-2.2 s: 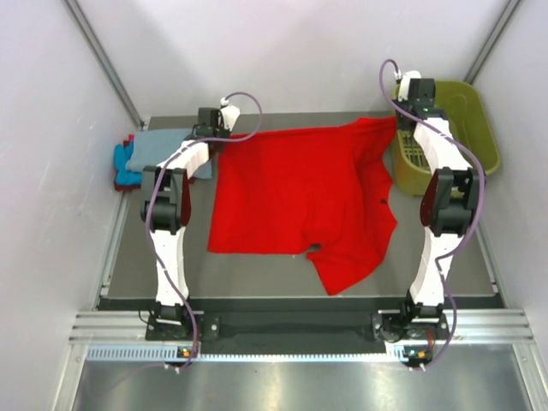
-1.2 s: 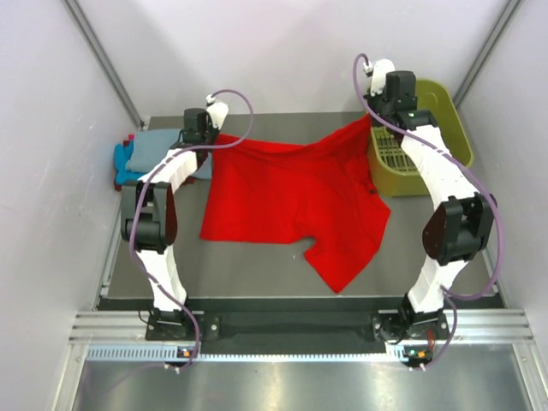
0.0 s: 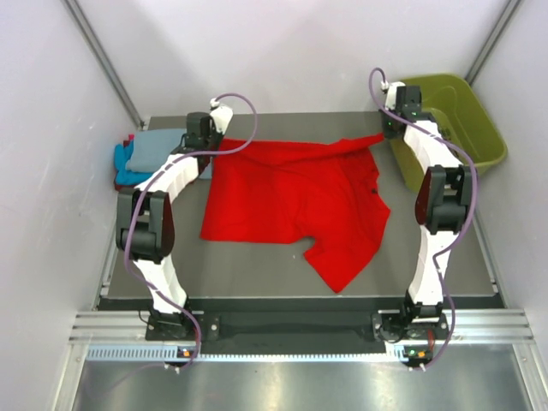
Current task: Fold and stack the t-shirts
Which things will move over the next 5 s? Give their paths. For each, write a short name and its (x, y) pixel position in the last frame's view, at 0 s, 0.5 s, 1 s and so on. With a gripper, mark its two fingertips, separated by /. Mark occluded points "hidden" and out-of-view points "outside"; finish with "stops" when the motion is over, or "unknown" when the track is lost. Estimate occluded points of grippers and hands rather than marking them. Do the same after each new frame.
red t-shirt: (301, 199) (301, 199) (301, 189) (307, 214) (314, 238) (307, 237) (300, 218) (296, 208) (293, 207) (291, 209) (291, 212)
robot's left gripper: (211, 143)/(211, 143) (212, 141)/(212, 141) (198, 127)/(198, 127) (165, 167)/(165, 167) (148, 145)/(148, 145) (206, 178)/(206, 178) (216, 151)/(216, 151) (213, 144)/(213, 144) (210, 142)/(210, 142) (206, 137)/(206, 137) (206, 150)/(206, 150)
robot's right gripper: (387, 135)/(387, 135) (378, 130)/(378, 130) (399, 116)/(399, 116) (456, 183)/(457, 182) (534, 163)/(534, 163) (410, 139)/(411, 139) (385, 121)/(385, 121) (377, 115)/(378, 115) (375, 121)/(375, 121) (367, 137)/(367, 137) (368, 151)/(369, 151)

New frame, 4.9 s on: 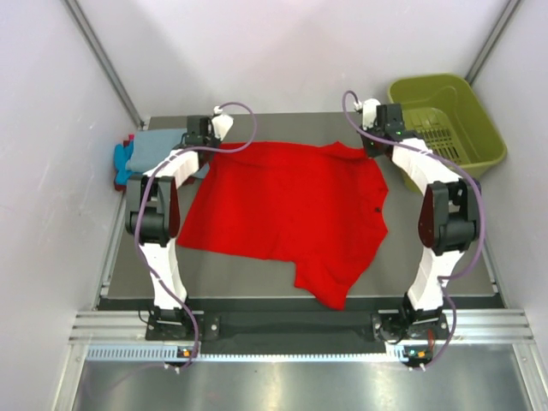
red t-shirt: (291, 212) (291, 213) (291, 218) (291, 221) stops
robot's left gripper: (207, 150)/(207, 150) (206, 150)/(206, 150) (203, 154)/(203, 154) (202, 167)/(202, 167) (201, 172)/(201, 172) (201, 175)/(201, 175) stops
robot's right gripper: (368, 150)/(368, 150) (373, 154)/(373, 154) (375, 168)/(376, 168) (378, 180)/(378, 180) (378, 188)/(379, 188) (377, 190)/(378, 190) (379, 190)/(380, 190) (382, 193)/(382, 193) (382, 193)/(382, 193) (382, 198)/(383, 198) (387, 201)/(387, 200)

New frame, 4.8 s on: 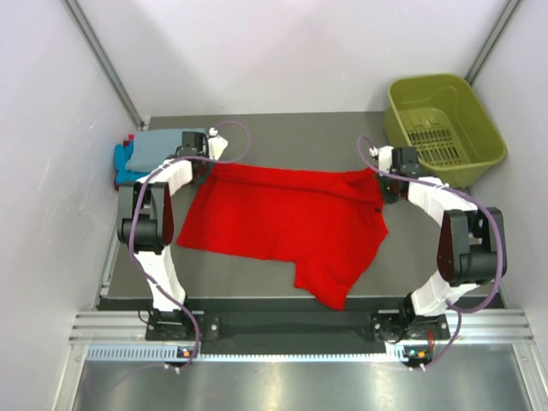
robot's left gripper: (201, 177)/(201, 177) (193, 177)/(206, 185) (206, 130)/(223, 139) (211, 146)/(227, 154) (218, 145)/(231, 152) (218, 156)/(229, 163) (221, 156)/(228, 161) (221, 155)/(229, 160) (210, 155)/(218, 159) (209, 148)/(217, 152) (232, 139)/(232, 139)
robot's right gripper: (387, 199)/(388, 199) (380, 202)/(397, 196) (371, 168)/(391, 163) (368, 175)/(387, 171) (366, 179)/(384, 175) (365, 177)/(383, 173) stops

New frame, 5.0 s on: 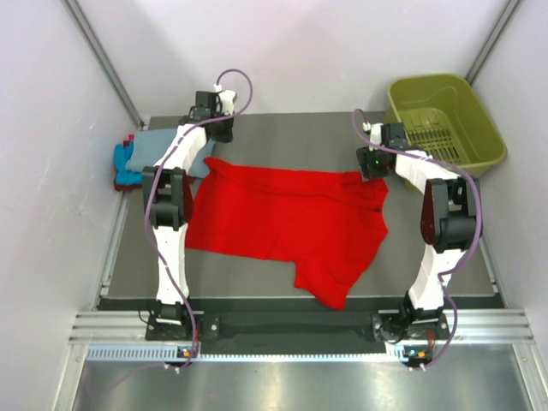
robot's left gripper: (232, 139)/(232, 139) (223, 141)/(235, 144) (219, 156)/(227, 159) (222, 165)/(224, 165) (222, 164)/(222, 164) (218, 168)/(218, 168) (221, 165)/(225, 166) (217, 156)/(224, 158) (214, 164)/(218, 166) (216, 170)/(216, 170) (212, 160)/(212, 160)

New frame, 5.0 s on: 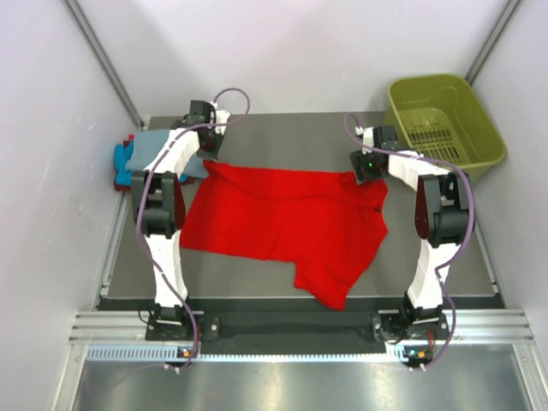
robot's left gripper: (213, 161)/(213, 161) (209, 182)/(209, 182) (207, 180)/(212, 181) (213, 185)/(216, 186) (210, 184)/(214, 185) (208, 184)/(213, 185) (210, 185)/(210, 185) (203, 169)/(203, 169) (204, 177)/(204, 177) stops
robot's right gripper: (357, 181)/(374, 177) (355, 182)/(371, 177) (354, 182)/(371, 177) (354, 182)/(371, 177) (354, 182)/(371, 177) (354, 182)/(370, 177) (354, 182)/(371, 177) (358, 187)/(375, 181) (369, 202)/(386, 197) (362, 194)/(377, 189) (362, 203)/(376, 198)

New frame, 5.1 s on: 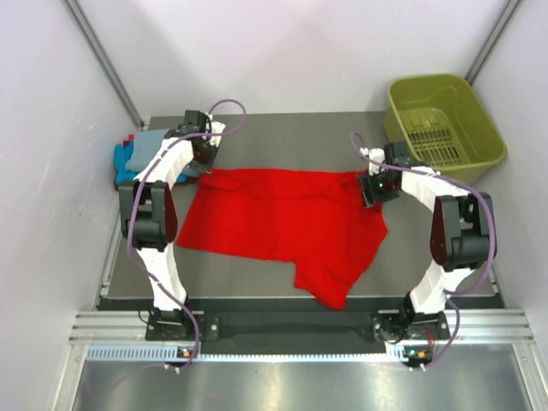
red t-shirt: (291, 223) (291, 223) (291, 223) (291, 223) (291, 223) (291, 223) (291, 223) (291, 223) (291, 223) (291, 223) (294, 212)
robot's right gripper: (364, 205)/(378, 201) (371, 170)/(386, 166) (373, 157)/(390, 153) (376, 153)/(393, 150) (374, 155)/(391, 152) (378, 195)/(394, 190) (378, 199)/(392, 195) (370, 203)/(383, 198) (369, 209)/(381, 204) (375, 202)/(375, 202) (391, 154)/(391, 154)

